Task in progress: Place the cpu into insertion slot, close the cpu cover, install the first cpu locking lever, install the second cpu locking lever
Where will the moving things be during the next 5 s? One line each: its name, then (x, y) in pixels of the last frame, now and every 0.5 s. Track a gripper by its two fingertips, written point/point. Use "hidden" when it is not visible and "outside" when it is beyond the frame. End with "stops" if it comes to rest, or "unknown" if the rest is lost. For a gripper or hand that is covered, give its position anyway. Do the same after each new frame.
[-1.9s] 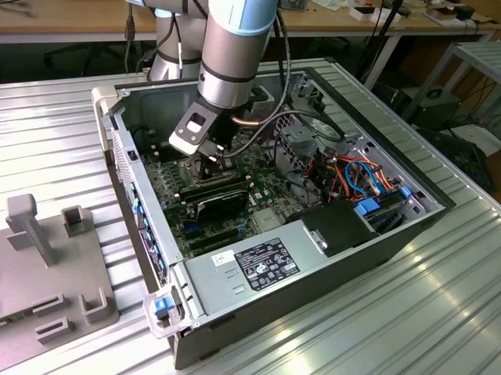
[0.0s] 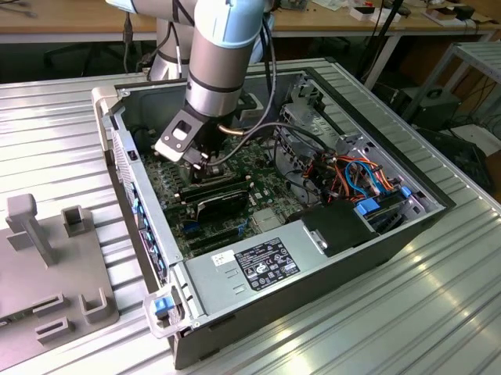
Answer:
gripper: (197, 178)/(197, 178) (196, 179)/(196, 178) (195, 179)/(195, 179) (195, 180)/(195, 180) (195, 180)/(195, 180) (195, 181)/(195, 181) (195, 181)/(194, 181) (195, 181)/(195, 180) (195, 177)/(195, 176) (196, 169)/(195, 169) (197, 163)/(197, 163)

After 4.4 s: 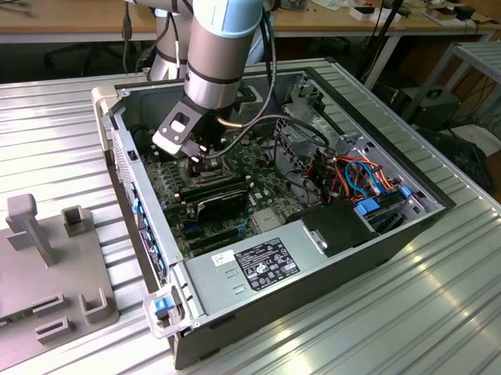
gripper: (195, 171)/(195, 171) (196, 163)/(196, 163) (206, 161)/(205, 161) (212, 160)/(212, 160) (215, 164)/(215, 164) (216, 167)/(216, 167) (208, 170)/(208, 169) (207, 172)/(207, 171) (202, 176)/(202, 176) (198, 179)/(198, 179) (197, 178)/(197, 178)

